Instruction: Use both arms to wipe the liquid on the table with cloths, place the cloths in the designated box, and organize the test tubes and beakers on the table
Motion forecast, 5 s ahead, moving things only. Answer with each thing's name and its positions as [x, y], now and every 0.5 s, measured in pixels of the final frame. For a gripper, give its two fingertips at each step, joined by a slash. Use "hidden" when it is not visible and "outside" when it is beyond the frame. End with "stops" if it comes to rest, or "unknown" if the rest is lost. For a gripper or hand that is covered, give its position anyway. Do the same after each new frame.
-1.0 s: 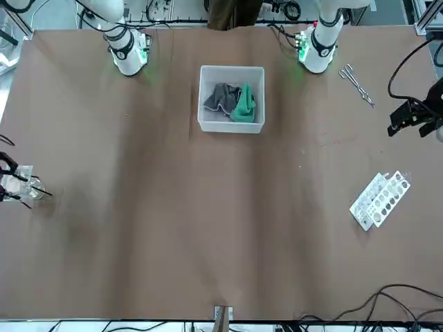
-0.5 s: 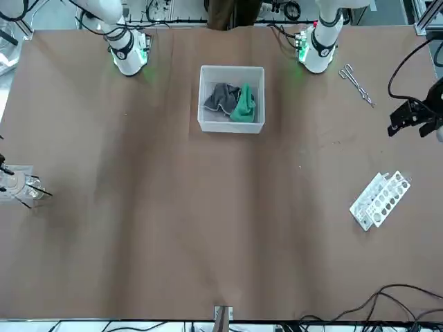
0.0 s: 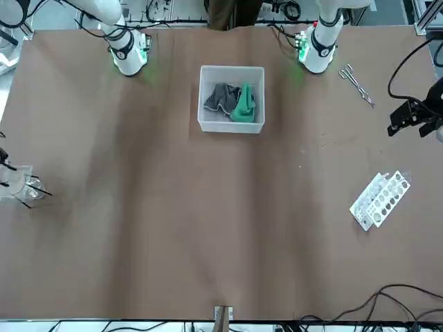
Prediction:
left gripper: [17, 169]/[9, 185] [18, 170]/[11, 185] [18, 166]/[10, 181] [19, 166]/[10, 182] [19, 167]/[11, 183] [20, 168]/[11, 184] outside outside outside outside [22, 199]/[7, 234]

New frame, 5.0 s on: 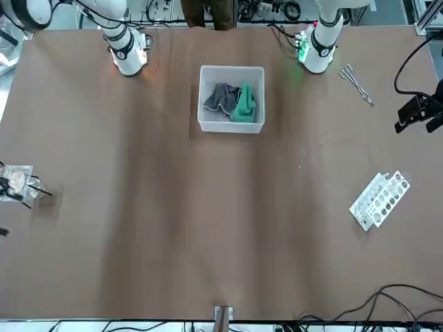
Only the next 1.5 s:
left gripper: [22, 199]/[7, 234] [31, 178]/[10, 203] [39, 158]/[13, 171] [46, 141]/[15, 145]

